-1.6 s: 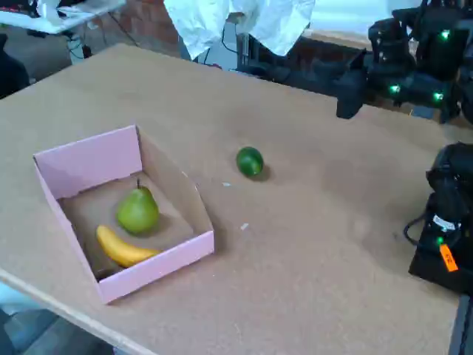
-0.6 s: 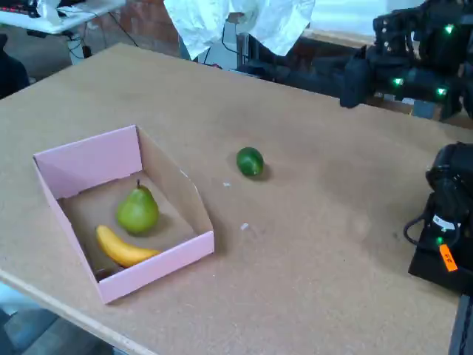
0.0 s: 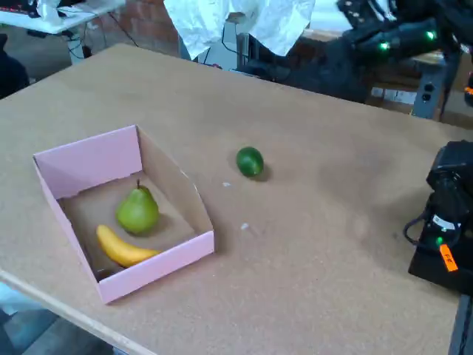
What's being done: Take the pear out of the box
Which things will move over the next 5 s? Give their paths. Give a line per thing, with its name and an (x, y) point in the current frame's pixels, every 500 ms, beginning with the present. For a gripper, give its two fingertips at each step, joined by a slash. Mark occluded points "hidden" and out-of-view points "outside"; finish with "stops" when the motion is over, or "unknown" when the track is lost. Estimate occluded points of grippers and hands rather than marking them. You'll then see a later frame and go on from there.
gripper: (296, 75)/(296, 75) (281, 99)/(281, 99) (252, 117)/(252, 117) (216, 130)/(216, 130) (181, 129)/(181, 129) (163, 144)/(163, 144) (153, 154)/(153, 153) (148, 177)/(148, 177) (144, 169)/(144, 169) (143, 166)/(143, 166) (148, 172)/(152, 164)

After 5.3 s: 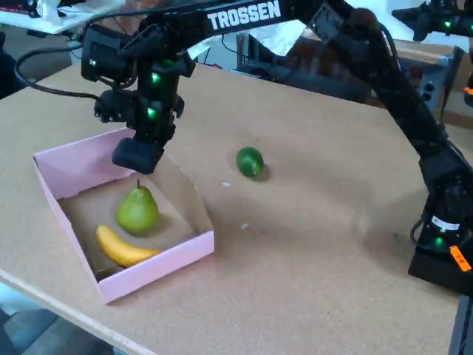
green pear: (137, 210) (137, 210) (137, 210) (137, 210) (137, 210) (137, 210) (137, 210) (137, 210) (137, 206) (142, 193) (156, 175)
gripper: (144, 172)/(150, 160) (143, 181)/(148, 169) (139, 185)/(144, 172) (147, 189)/(152, 174) (138, 192)/(146, 170) (139, 208)/(146, 186) (133, 206)/(138, 184) (133, 207)/(138, 185) (134, 201)/(137, 188) (135, 183)/(138, 170) (140, 161)/(144, 148)

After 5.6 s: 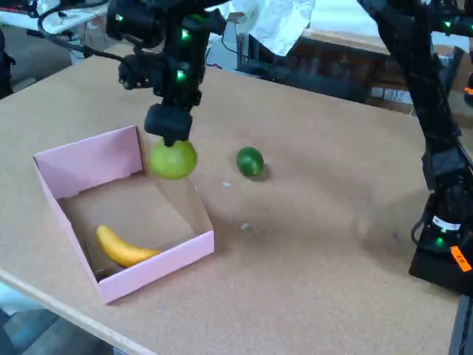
green pear: (173, 155) (199, 156) (240, 177) (259, 196) (271, 213) (277, 225) (276, 228) (275, 231) stops
gripper: (168, 145)/(172, 131) (193, 146)/(197, 131) (237, 167)/(241, 152) (261, 193)/(266, 180) (271, 210)/(275, 197) (273, 215)/(277, 202) (272, 216)/(277, 203) (271, 223)/(276, 210) (271, 230)/(278, 207) (269, 228)/(277, 204) (270, 205)/(278, 181)

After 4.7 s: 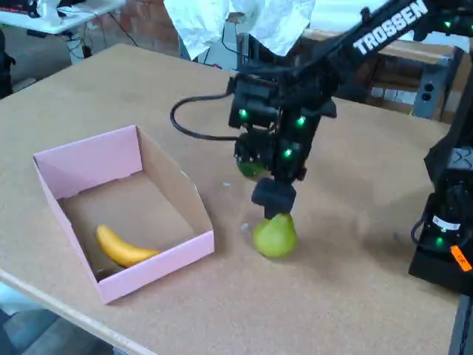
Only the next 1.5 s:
gripper: (267, 221)/(275, 197) (276, 195)/(283, 171) (283, 173)/(290, 150) (283, 173)/(290, 149)

